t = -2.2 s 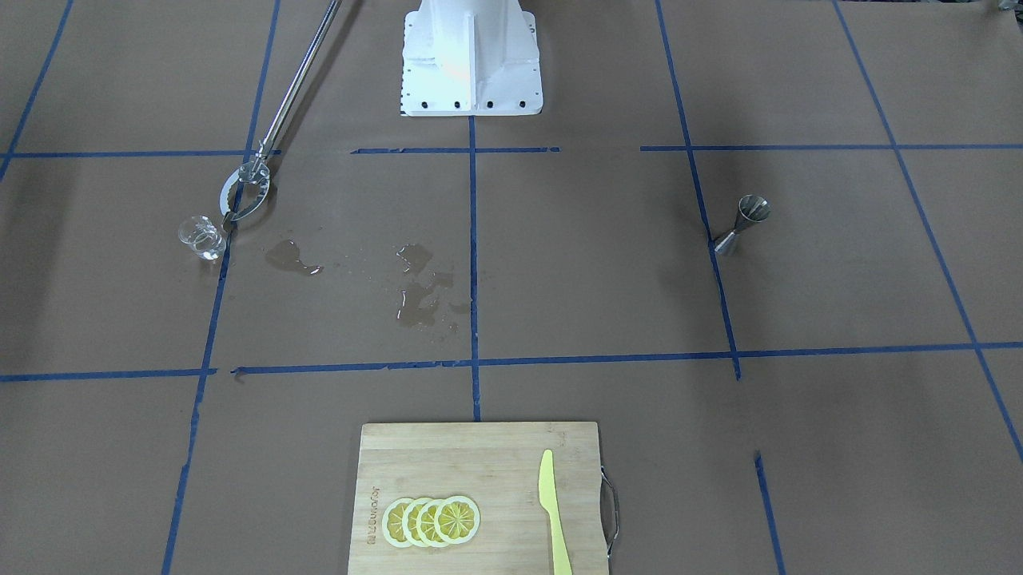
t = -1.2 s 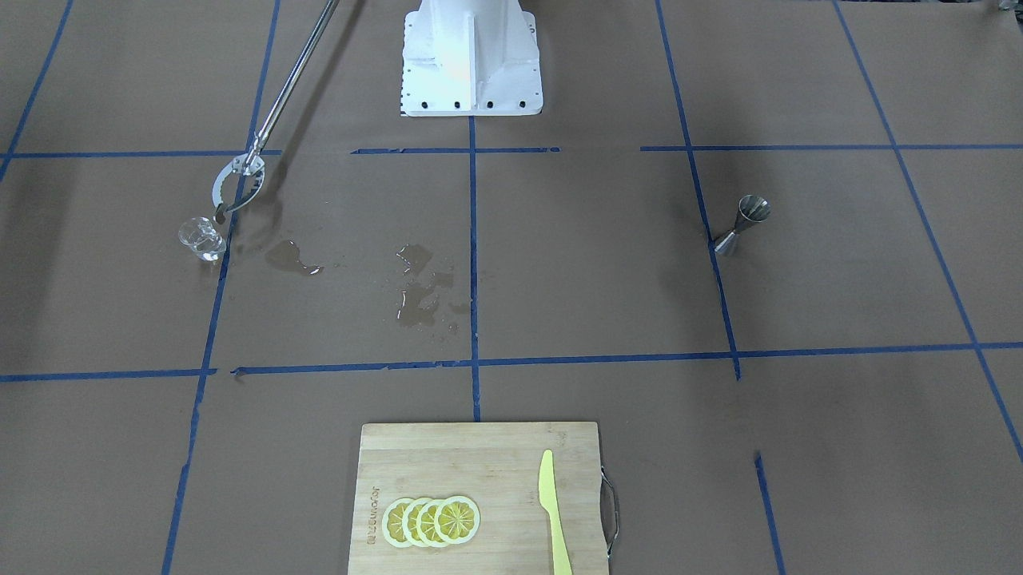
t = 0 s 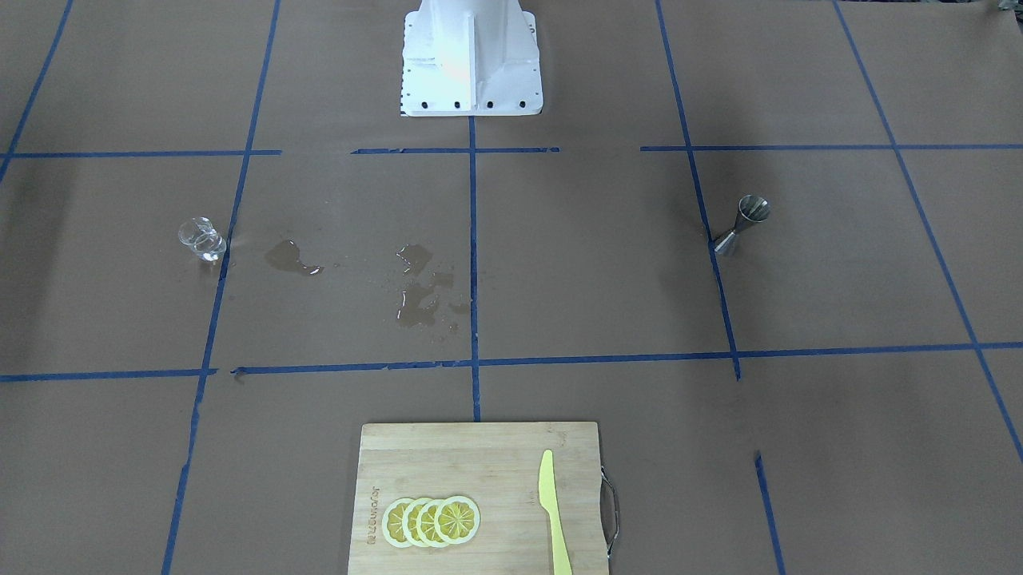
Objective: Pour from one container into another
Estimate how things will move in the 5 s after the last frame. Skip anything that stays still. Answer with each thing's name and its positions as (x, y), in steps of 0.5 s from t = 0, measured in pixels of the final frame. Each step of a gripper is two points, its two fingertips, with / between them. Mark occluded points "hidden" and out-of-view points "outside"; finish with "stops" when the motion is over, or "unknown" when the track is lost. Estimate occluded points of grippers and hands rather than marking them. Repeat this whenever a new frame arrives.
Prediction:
robot's left gripper: outside outside outside outside (1007, 286)/(942, 268) (889, 267)/(837, 249) (861, 224)/(815, 203) (817, 210)/(777, 193) (810, 200)/(767, 185) (780, 202)/(733, 188) (747, 205)/(699, 194)

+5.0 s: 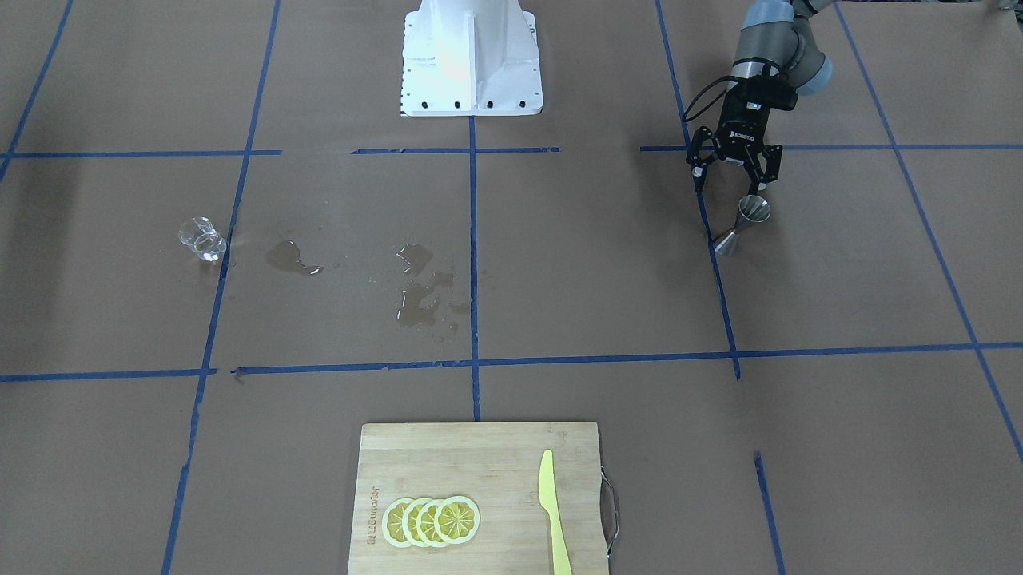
robot's left gripper: (747, 205)/(699, 193) (748, 206)/(699, 197) (749, 213)/(700, 204) (764, 222)/(713, 215) (758, 228)/(706, 221) (760, 233)/(711, 228) (758, 238)/(712, 233) (748, 243)/(720, 240) (734, 242)/(722, 240) (735, 241)/(722, 238) (716, 243)/(704, 239)

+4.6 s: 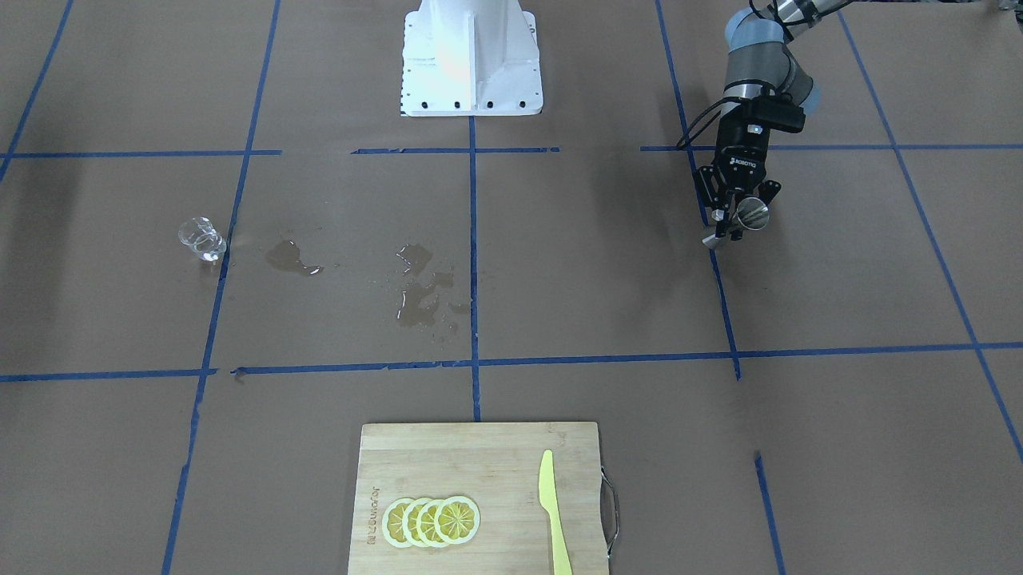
steel jigger: (739, 224) (724, 222) (709, 221) stops
robot's left gripper: (734, 241)/(722, 238) (713, 242)/(700, 239) (700, 241)/(686, 237) (703, 246)/(690, 242) stops
robot's right gripper: outside outside outside (5, 271)/outside (74, 245)/(15, 256) (151, 233)/(90, 245) (203, 200)/(146, 214) (226, 188)/(168, 201) (232, 213)/(175, 222) (220, 232)/(163, 238) (234, 244)/(178, 250)

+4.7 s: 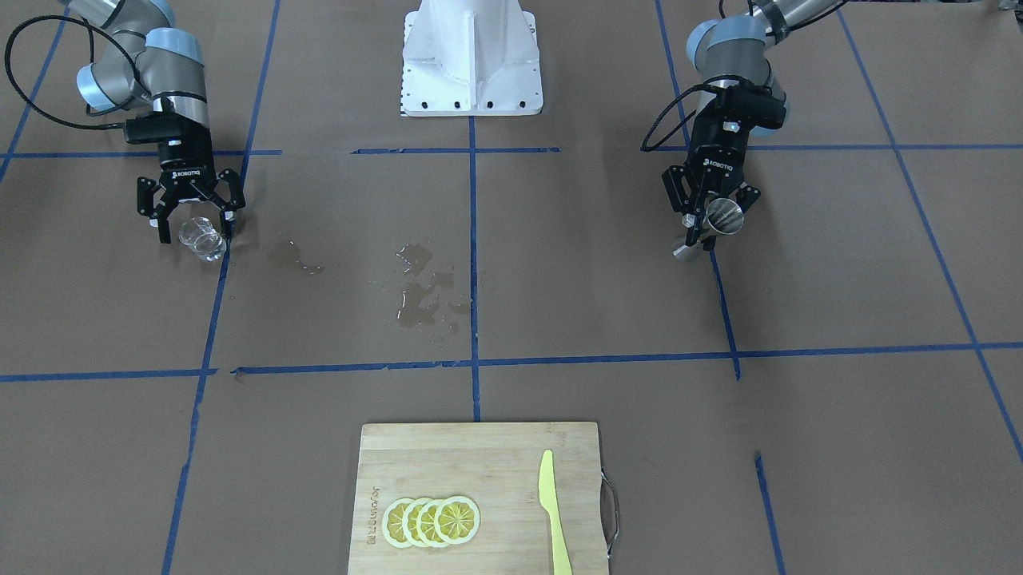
steel jigger: (710, 227) (710, 225) (710, 223) (710, 221) (710, 220) (710, 219) (709, 217) (709, 215) (692, 215) (664, 217) (635, 219)
robot's left gripper: (707, 250)/(694, 247) (707, 249)/(693, 245) (707, 247)/(693, 243) (707, 245)/(693, 241) (706, 244)/(692, 240) (706, 244)/(692, 240) (706, 241)/(692, 237) (705, 239)/(691, 235) (702, 237)/(688, 233) (689, 235)/(675, 230) (649, 240)/(635, 235)
robot's right gripper: (225, 238)/(168, 244) (233, 246)/(177, 251) (225, 247)/(171, 252) (222, 248)/(172, 252) (229, 249)/(179, 252) (228, 251)/(182, 254) (221, 255)/(190, 257) (223, 253)/(192, 255) (215, 258)/(183, 260) (205, 264)/(172, 265) (225, 256)/(191, 259)

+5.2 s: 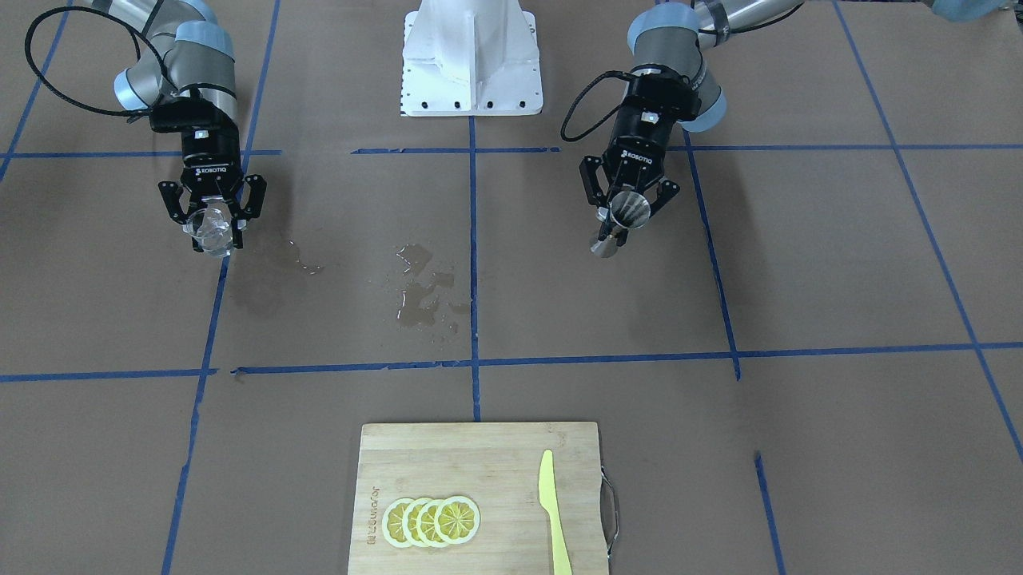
steel jigger: (620, 220) (591, 242) (561, 264) (533, 278) (507, 284) (487, 280) (470, 274) (461, 260) (453, 246) (445, 235) (442, 233)
small clear glass cup: (213, 230) (261, 226) (310, 222) (342, 221) (357, 222) (357, 220) (358, 216) (361, 204) (363, 192) (365, 182) (370, 179)
robot's left gripper: (622, 246)/(607, 241) (591, 255)/(577, 250) (565, 286)/(550, 281) (535, 310)/(521, 305) (507, 308)/(492, 303) (486, 310)/(472, 304) (467, 293)/(454, 285) (453, 274)/(441, 265) (452, 266)/(440, 256) (444, 258)/(432, 249) (441, 258)/(430, 248)
robot's right gripper: (236, 250)/(201, 253) (284, 247)/(248, 250) (336, 242)/(297, 244) (373, 243)/(331, 244) (381, 248)/(336, 246) (380, 244)/(334, 241) (376, 244)/(331, 241) (377, 230)/(332, 227) (372, 209)/(329, 204) (378, 206)/(337, 201) (383, 203)/(342, 198)

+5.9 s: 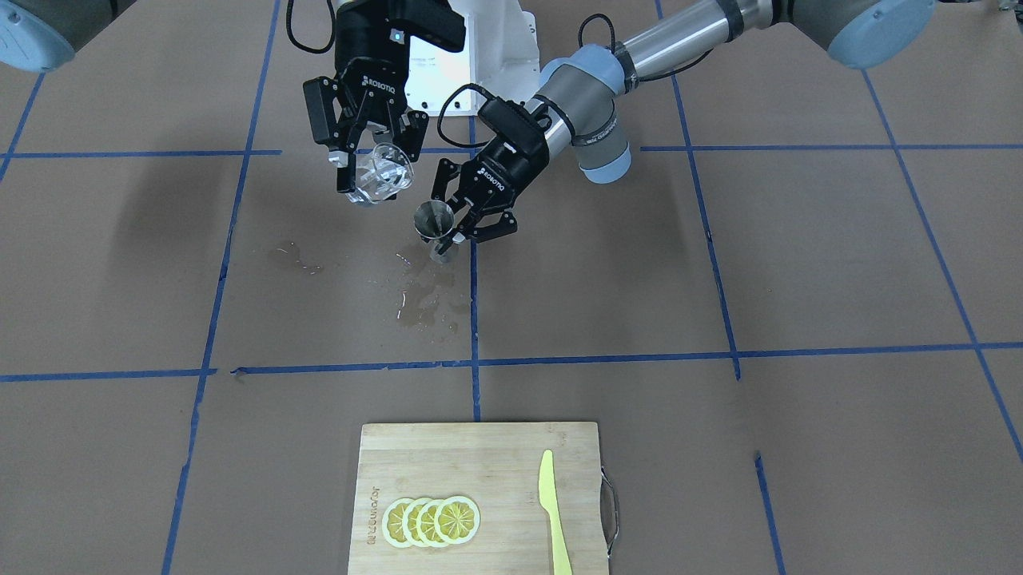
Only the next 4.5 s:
steel jigger: (436, 230) (431, 226) (426, 220) (422, 215) (420, 214) stops
small clear glass cup: (379, 174) (382, 176) (383, 176) (383, 176) (378, 176) (376, 176) (373, 171) (376, 166) (376, 156) (376, 150)
robot's left gripper: (435, 253)/(424, 243) (429, 249)/(418, 239) (424, 243)/(413, 233) (421, 239)/(411, 229) (419, 238)/(409, 228) stops
robot's right gripper: (387, 198)/(350, 192) (388, 199)/(353, 192) (387, 199)/(354, 193) (384, 199)/(352, 192) (378, 199)/(348, 192) (376, 198)/(347, 191) (374, 195)/(346, 187) (376, 190)/(349, 182) (377, 179)/(349, 171) (381, 172)/(349, 164)

